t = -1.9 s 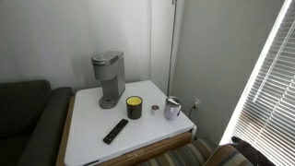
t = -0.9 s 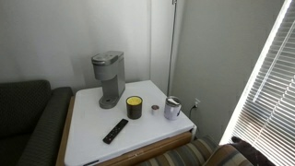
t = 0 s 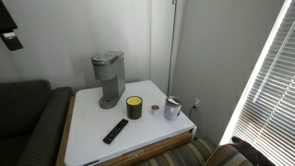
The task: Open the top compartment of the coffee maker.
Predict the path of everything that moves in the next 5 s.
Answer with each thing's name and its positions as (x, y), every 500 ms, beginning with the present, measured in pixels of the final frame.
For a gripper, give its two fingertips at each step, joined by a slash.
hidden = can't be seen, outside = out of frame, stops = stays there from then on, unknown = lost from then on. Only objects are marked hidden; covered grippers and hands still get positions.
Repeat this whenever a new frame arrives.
gripper: (19, 47)/(1, 36) (52, 61)/(43, 47) (65, 72)/(58, 57) (66, 73)/(59, 59) (76, 72)/(73, 65) (89, 67)/(89, 67) (95, 62)/(95, 62) (101, 67)/(101, 67) (103, 69)/(103, 69) (103, 72)/(103, 72) (101, 71)/(101, 71)

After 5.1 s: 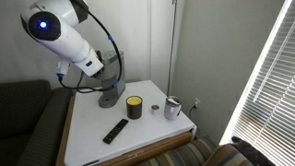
gray coffee maker lid with handle: (104, 57) (104, 57) (104, 55) (104, 55) (104, 55) (104, 54) (105, 50) stops
gripper: (101, 70)/(101, 70) (100, 64)/(100, 64) (98, 55)/(98, 54) (97, 51)/(97, 50) (97, 52)/(97, 52) (99, 51)/(99, 51) (100, 45)/(100, 45) (99, 37)/(99, 37) (99, 34)/(99, 34) stops

